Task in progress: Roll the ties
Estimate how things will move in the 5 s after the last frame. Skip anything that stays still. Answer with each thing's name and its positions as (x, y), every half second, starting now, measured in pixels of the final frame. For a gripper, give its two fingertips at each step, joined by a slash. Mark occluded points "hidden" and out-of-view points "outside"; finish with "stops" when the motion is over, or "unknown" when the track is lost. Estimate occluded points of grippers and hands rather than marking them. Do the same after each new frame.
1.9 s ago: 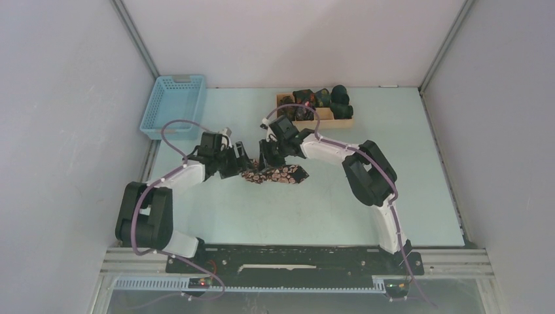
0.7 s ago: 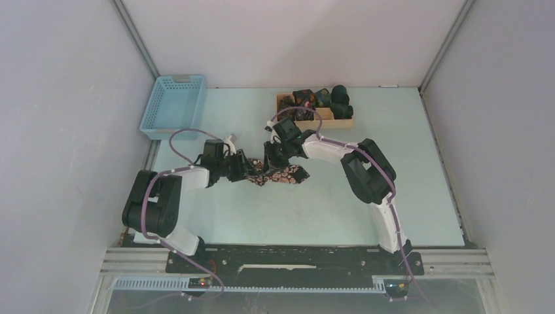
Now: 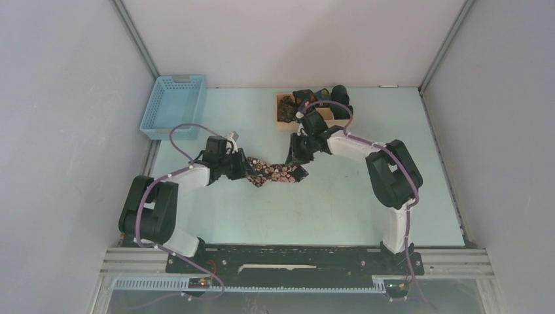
dark floral tie: (276, 172) (274, 169) (267, 166) (265, 164) (262, 163) (260, 161) (261, 161) stops
robot's left gripper: (252, 174)/(255, 173) (249, 170)/(253, 169) (247, 162)/(251, 163) (245, 161)/(248, 162) (241, 156)/(245, 157) (244, 155)/(248, 156) (250, 157)/(259, 160) (256, 155)/(270, 159) (248, 169)/(255, 170) (251, 180)/(251, 180) (249, 176)/(249, 176)
robot's right gripper: (286, 164)/(290, 164) (296, 172)/(299, 172) (313, 170)/(316, 171) (313, 164)/(316, 165) (312, 164)/(315, 165) (311, 164)/(314, 165) (311, 164)/(313, 165) (310, 163)/(313, 164) (280, 141)/(283, 141) (263, 132)/(266, 132) (256, 142)/(258, 143)

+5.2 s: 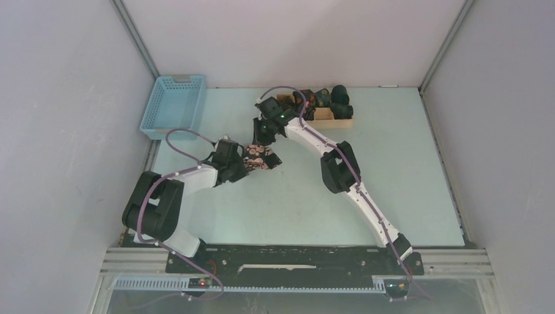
dark floral tie: (261, 157) (261, 160) (261, 165) (258, 172) (258, 172) (258, 172) (258, 172) (263, 176) (271, 184) (274, 186) (275, 186)
robot's left gripper: (247, 173)/(247, 173) (246, 168)/(246, 168) (247, 166)/(247, 166) (246, 171)/(246, 171) (230, 168)/(233, 167) (233, 144)/(236, 143) (239, 153)/(242, 152) (248, 165)/(251, 164) (255, 183)/(257, 183) (251, 189)/(253, 188) (248, 188)/(249, 188)
robot's right gripper: (254, 146)/(256, 146) (255, 152)/(256, 152) (261, 158)/(262, 158) (266, 162)/(268, 162) (287, 169)/(291, 170) (280, 200)/(284, 200) (276, 198)/(279, 198) (290, 201)/(298, 202) (286, 198)/(297, 202) (289, 189)/(300, 196) (285, 181)/(295, 188)

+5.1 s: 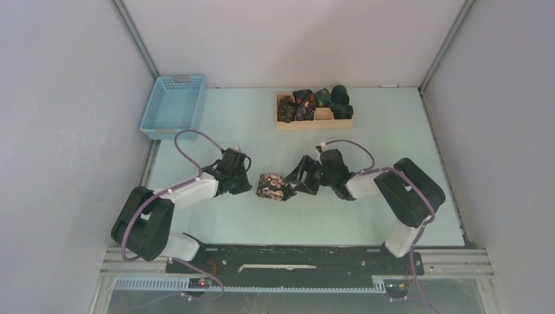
dark floral tie: (275, 186) (272, 187) (271, 186) (270, 186) (270, 186) (273, 187) (275, 188) (275, 187) (277, 183) (280, 179) (287, 166)
robot's left gripper: (248, 188)/(249, 188) (249, 189)/(251, 188) (252, 188)/(253, 188) (240, 177)/(241, 177) (250, 175)/(251, 175) (259, 182)/(260, 182) (261, 183)/(262, 183) (262, 184)/(263, 184) (262, 184)/(263, 184) (253, 184)/(259, 183) (238, 182)/(244, 181)
robot's right gripper: (284, 181)/(294, 188) (280, 187)/(289, 193) (278, 187)/(286, 194) (280, 201)/(292, 207) (279, 201)/(290, 207) (281, 192)/(290, 199) (282, 191)/(289, 197) (282, 189)/(286, 192) (283, 187)/(283, 187) (289, 181)/(289, 181) (294, 170)/(294, 170)

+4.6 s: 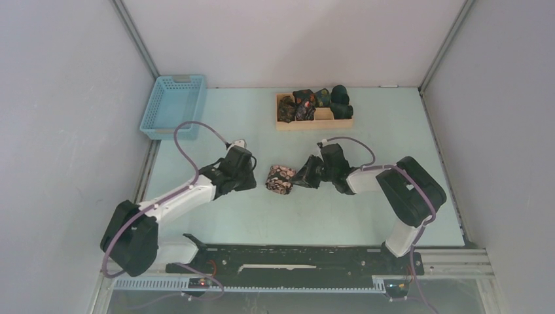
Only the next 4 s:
dark floral tie: (281, 179) (289, 161) (306, 133) (323, 112) (324, 105) (320, 107) stops
robot's left gripper: (249, 183)/(255, 182) (233, 182)/(239, 182) (219, 186)/(225, 185) stops
robot's right gripper: (290, 180)/(290, 180) (295, 164)/(295, 164) (311, 134)/(311, 134) (333, 109)/(333, 109) (330, 108)/(330, 108) (324, 112)/(324, 112) (326, 115)/(327, 116) (325, 112)/(335, 116) (313, 99)/(339, 99)

